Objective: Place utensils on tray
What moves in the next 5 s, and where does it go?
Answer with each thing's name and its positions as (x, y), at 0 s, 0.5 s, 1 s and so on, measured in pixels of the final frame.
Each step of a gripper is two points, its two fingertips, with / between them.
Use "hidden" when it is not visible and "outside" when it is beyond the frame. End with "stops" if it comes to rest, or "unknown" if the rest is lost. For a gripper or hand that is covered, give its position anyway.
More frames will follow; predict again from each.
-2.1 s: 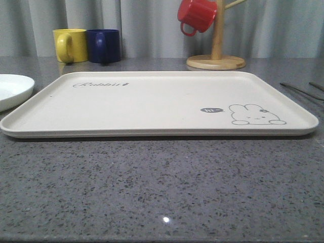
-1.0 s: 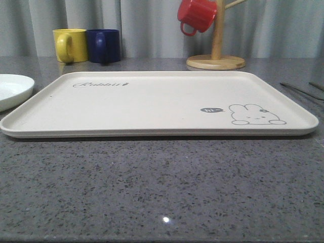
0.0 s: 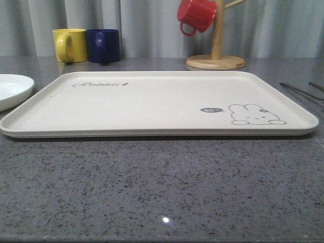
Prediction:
white plate: (12, 92) (12, 92) (12, 92) (12, 92) (17, 52) (55, 25) (103, 61) (108, 90) (109, 98) stops
robot's left gripper: outside outside outside outside outside outside (39, 22)/(40, 22) (44, 53)/(45, 53) (35, 54)/(55, 48) outside outside

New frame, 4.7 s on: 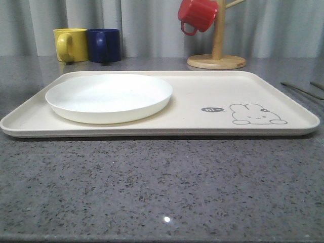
robot's right gripper: outside outside outside outside outside outside outside outside (314, 65)/outside (296, 88)/outside (304, 90)/(312, 91)

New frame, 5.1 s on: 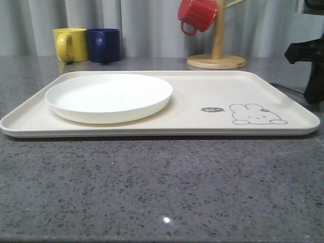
metal fork: (304, 94) (309, 29) (279, 26) (219, 75) (206, 96) (201, 105) stops
pair of metal chopsticks: hidden (318, 86) (318, 86) (318, 86) (318, 86) (318, 86) (318, 86) (318, 86) (318, 86) (317, 86) (310, 65)
robot's right gripper: (307, 90)/(310, 90) (315, 22)/(319, 22) (262, 15)/(265, 16) (205, 60)/(208, 61) (194, 88)/(197, 89) (183, 80)/(208, 86) (287, 24)/(319, 28) outside outside outside (323, 68)/outside

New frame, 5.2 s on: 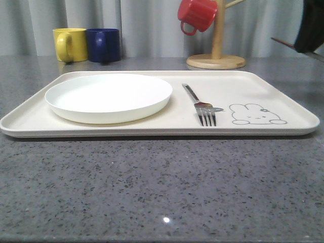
pair of metal chopsticks: (306, 52) (264, 78) (223, 104) (219, 104) stops
metal spoon: hidden hidden hidden hidden hidden hidden hidden hidden hidden (267, 81) (254, 104)
robot's right gripper: (294, 40)/(302, 41) (224, 63)/(231, 64) (211, 88)/(218, 89) (202, 85)/(225, 90) (266, 38)/(293, 42) outside outside outside outside (243, 63)/(247, 64) (229, 85)/(248, 88)

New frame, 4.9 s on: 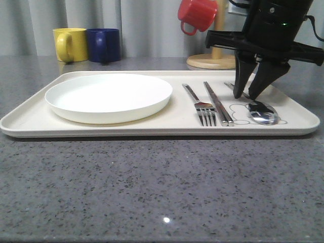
robot's right gripper: (233, 86)/(245, 88) (248, 38)/(274, 42) outside outside outside outside outside outside outside stops

